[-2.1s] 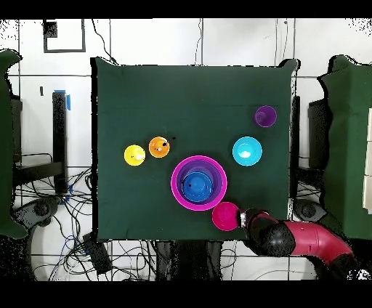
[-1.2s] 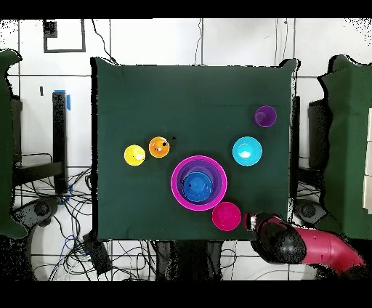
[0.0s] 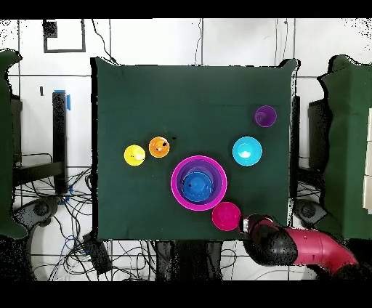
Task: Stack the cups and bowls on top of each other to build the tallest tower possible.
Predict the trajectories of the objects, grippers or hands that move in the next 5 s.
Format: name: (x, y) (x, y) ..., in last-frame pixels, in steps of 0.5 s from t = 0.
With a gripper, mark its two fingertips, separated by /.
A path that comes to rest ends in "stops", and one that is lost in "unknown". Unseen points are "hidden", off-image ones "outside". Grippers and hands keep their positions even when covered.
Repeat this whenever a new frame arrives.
gripper: (243, 215)/(254, 214) (239, 216)/(251, 215) (231, 218)/(241, 217) (226, 221)/(236, 219) (224, 219)/(234, 217) (223, 217)/(233, 216) (226, 218)/(236, 217) (231, 216)/(242, 215) (239, 214)/(250, 213) (237, 215)/(248, 214) (230, 218)/(241, 217)

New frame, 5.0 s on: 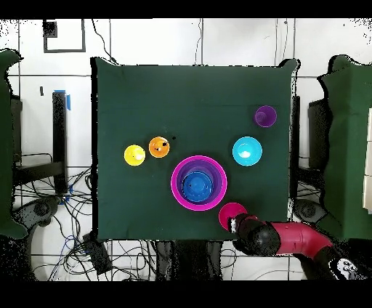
gripper: (230, 218)/(241, 217) (233, 220)/(243, 220) (241, 222)/(251, 222) (249, 218)/(260, 218) (251, 216)/(262, 217) (251, 216)/(262, 216) (247, 216)/(258, 215) (245, 217)/(256, 216) (247, 215)/(258, 215) (240, 216)/(251, 216) (231, 221)/(241, 221)

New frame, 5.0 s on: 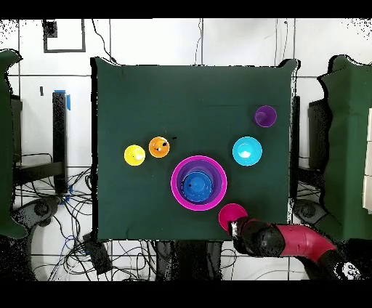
gripper: (230, 222)/(240, 221) (227, 224)/(237, 223) (230, 223)/(240, 223) (246, 219)/(257, 219) (256, 216)/(268, 216) (251, 219)/(262, 219) (244, 221)/(254, 221) (240, 222)/(251, 221) (240, 221)/(250, 220) (237, 220)/(247, 220) (236, 220)/(245, 219)

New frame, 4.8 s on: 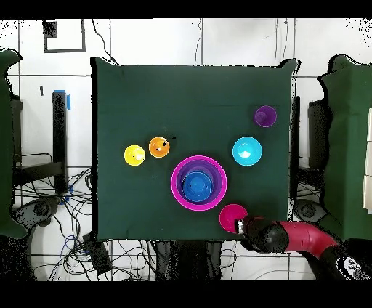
small pink bowl: (234, 218) (235, 220) (235, 220) (234, 221) (237, 222) (242, 217) (241, 215) (234, 215) (226, 214) (217, 214) (212, 213)
gripper: (236, 220)/(246, 219) (240, 219)/(242, 219) (240, 218)/(242, 218) (240, 218)/(242, 218) (248, 219)/(248, 219) (254, 214)/(254, 214) (253, 212)/(253, 212) (246, 212)/(246, 212) (237, 211)/(237, 211) (228, 210)/(228, 210) (223, 209)/(223, 209)

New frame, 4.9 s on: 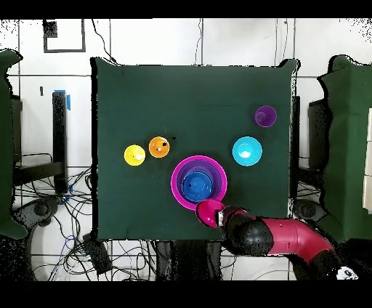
small pink bowl: (212, 213) (213, 213) (217, 213) (213, 214) (200, 216) (198, 218) (203, 212) (205, 207) (204, 207) (203, 206) (207, 202)
gripper: (223, 209)/(223, 209) (225, 209)/(225, 209) (234, 210)/(234, 210) (226, 211)/(226, 211) (212, 212)/(212, 212) (211, 215)/(211, 215) (216, 209)/(216, 209) (217, 201)/(217, 201) (214, 201)/(214, 201) (213, 201)/(213, 201) (219, 197)/(219, 197)

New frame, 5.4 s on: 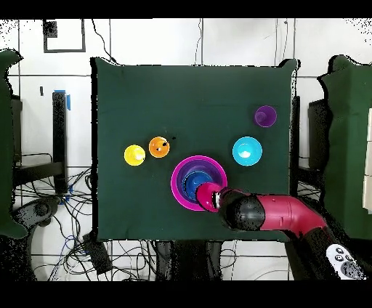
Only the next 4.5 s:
small pink bowl: (211, 197) (213, 195) (209, 193) (206, 193) (204, 192) (199, 189) (193, 186) stops
gripper: (224, 193)/(224, 193) (226, 191)/(226, 191) (221, 190)/(221, 190) (218, 189)/(218, 189) (218, 189)/(218, 189) (211, 184)/(211, 184) (203, 181)/(203, 181) stops

